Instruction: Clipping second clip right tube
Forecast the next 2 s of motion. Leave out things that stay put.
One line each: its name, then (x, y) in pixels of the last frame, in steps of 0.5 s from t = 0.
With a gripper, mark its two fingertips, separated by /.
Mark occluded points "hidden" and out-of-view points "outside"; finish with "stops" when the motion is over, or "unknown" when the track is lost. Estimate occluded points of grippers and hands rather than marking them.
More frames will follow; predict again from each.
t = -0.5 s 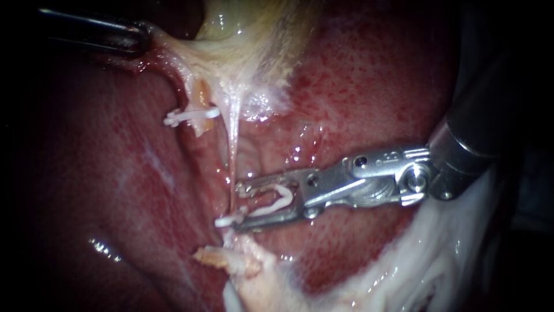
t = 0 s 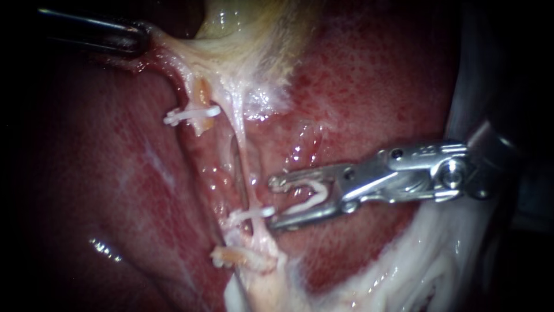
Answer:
white surgical clip: (300, 196) (307, 179) (276, 192) (258, 201) (251, 213)
right gripper: (269, 183)/(268, 225) (276, 164)/(269, 209) (250, 177)/(243, 218) (231, 187)/(225, 225) (219, 205)/(220, 235)

